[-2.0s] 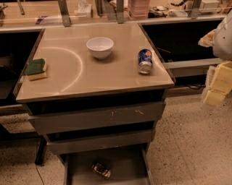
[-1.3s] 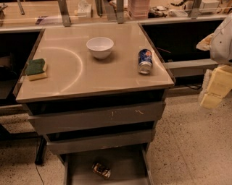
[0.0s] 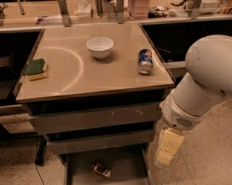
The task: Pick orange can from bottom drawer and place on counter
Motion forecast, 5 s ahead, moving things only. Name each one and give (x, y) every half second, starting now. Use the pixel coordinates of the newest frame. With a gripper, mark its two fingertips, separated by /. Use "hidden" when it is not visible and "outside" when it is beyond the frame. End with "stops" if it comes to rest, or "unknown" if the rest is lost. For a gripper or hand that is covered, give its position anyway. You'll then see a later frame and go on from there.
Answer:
robot gripper: (160, 165)/(160, 106) (135, 175)/(143, 125) (110, 182)/(121, 142) (109, 183)/(121, 145) (107, 184)/(119, 154) (108, 184)/(119, 159) (109, 184)/(119, 164) (105, 184)/(116, 165) (99, 184)/(111, 162) (97, 184)/(110, 161) (97, 184)/(109, 160)

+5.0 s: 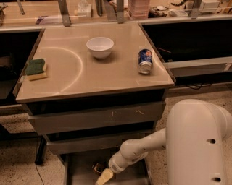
robot gripper: (97, 184)/(109, 160) (94, 184)/(108, 161) (91, 184)/(105, 162) (90, 184)/(105, 162) (90, 184)/(104, 163) (89, 184)/(103, 163) (89, 184)/(103, 162) (89, 184)/(103, 162) (90, 184)/(103, 162) (90, 184)/(102, 163) (90, 184)/(102, 164)

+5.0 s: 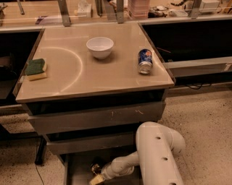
orange can: (99, 171) (99, 171) (99, 171) (101, 171) (107, 171) (112, 170) (116, 170) (114, 168) (112, 164) (112, 160) (112, 156)
robot gripper: (90, 184)/(102, 164) (94, 178)/(102, 166) (96, 177)/(102, 167) (98, 177)/(105, 168) (103, 176)/(111, 167) (107, 176)/(116, 167) (111, 176)/(121, 168) (110, 175)/(120, 166) (108, 171)/(119, 161) (106, 167)/(119, 156) (107, 164)/(120, 153)

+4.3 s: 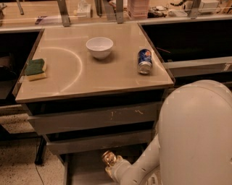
orange can: (111, 161) (112, 157) (113, 153) (114, 149) (114, 142) (118, 136) (121, 130) (122, 120) (118, 108) (114, 96) (104, 75)
robot gripper: (106, 168)/(118, 158) (107, 165)/(119, 154) (108, 162)/(120, 150) (108, 158)/(121, 145) (108, 151)/(122, 138) (112, 146)/(126, 132) (116, 140)/(131, 126) (116, 131)/(131, 115) (113, 119)/(128, 101) (109, 107)/(124, 88) (101, 87)/(114, 68)

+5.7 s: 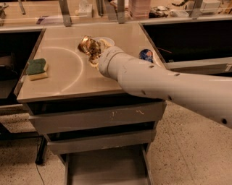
orange can: (92, 48) (90, 53) (88, 57) (86, 60) (87, 60) (85, 61) (84, 62) (82, 59) (83, 59) (84, 59) (85, 59)
robot gripper: (90, 60)/(101, 40) (88, 64)/(99, 45) (86, 68)/(96, 50) (84, 70)/(94, 53) (84, 70)/(94, 53) (84, 73)/(95, 54) (84, 76)/(95, 55) (82, 76)/(101, 44) (82, 78)/(100, 43) (82, 80)/(99, 42) (91, 75)/(102, 27)

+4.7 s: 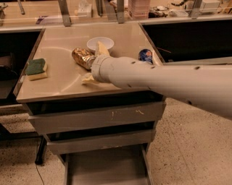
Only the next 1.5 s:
robot gripper: (82, 80)/(99, 42) (96, 72)/(104, 20) (110, 47)/(115, 6) (119, 25)/(125, 0)

